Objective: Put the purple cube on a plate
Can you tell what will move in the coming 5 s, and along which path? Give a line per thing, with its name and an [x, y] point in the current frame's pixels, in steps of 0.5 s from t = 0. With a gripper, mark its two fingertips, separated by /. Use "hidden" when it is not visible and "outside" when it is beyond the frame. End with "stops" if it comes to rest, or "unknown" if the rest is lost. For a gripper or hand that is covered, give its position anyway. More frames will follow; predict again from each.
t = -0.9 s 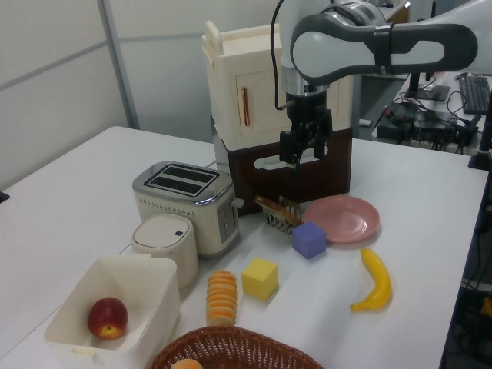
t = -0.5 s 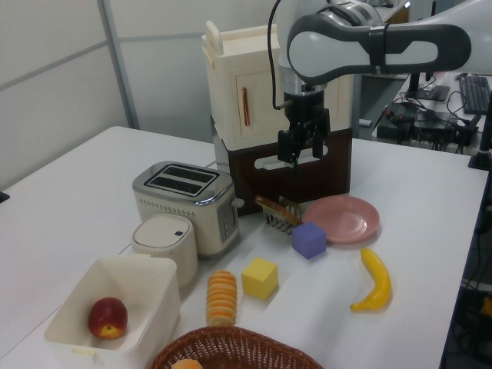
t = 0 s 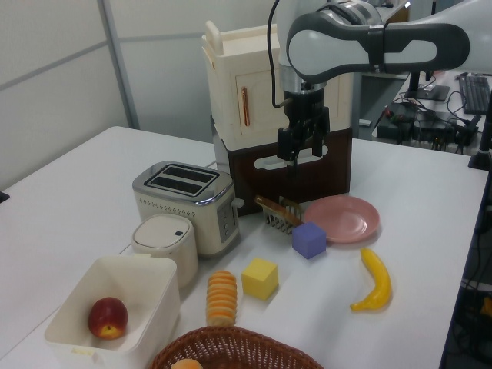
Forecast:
gripper: [317, 156]/[293, 173] [317, 156]/[293, 173] [317, 156]/[293, 173] [317, 155]/[293, 172] [318, 155]/[294, 173] [321, 154]/[297, 171] [320, 160]/[295, 174] [318, 186]/[293, 201] [318, 204]/[294, 219] [319, 215]/[295, 230] [319, 222]/[295, 237]

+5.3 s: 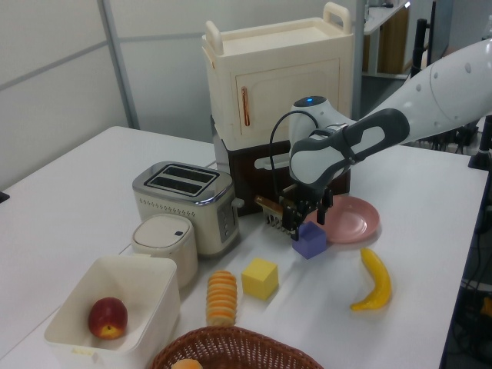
purple cube: [309, 240] [309, 239] [308, 236] [313, 218] [325, 190] [338, 196] [345, 203] [346, 211] stops
gripper: [320, 224]/[296, 239] [317, 228]/[300, 240] [314, 229]/[300, 238] [308, 204]/[294, 212] [332, 179]/[317, 186] [345, 187]/[330, 194] [351, 194]/[336, 201] [357, 193]/[335, 204] [357, 189]/[332, 202] [322, 165]/[296, 181] [281, 191]/[257, 213]

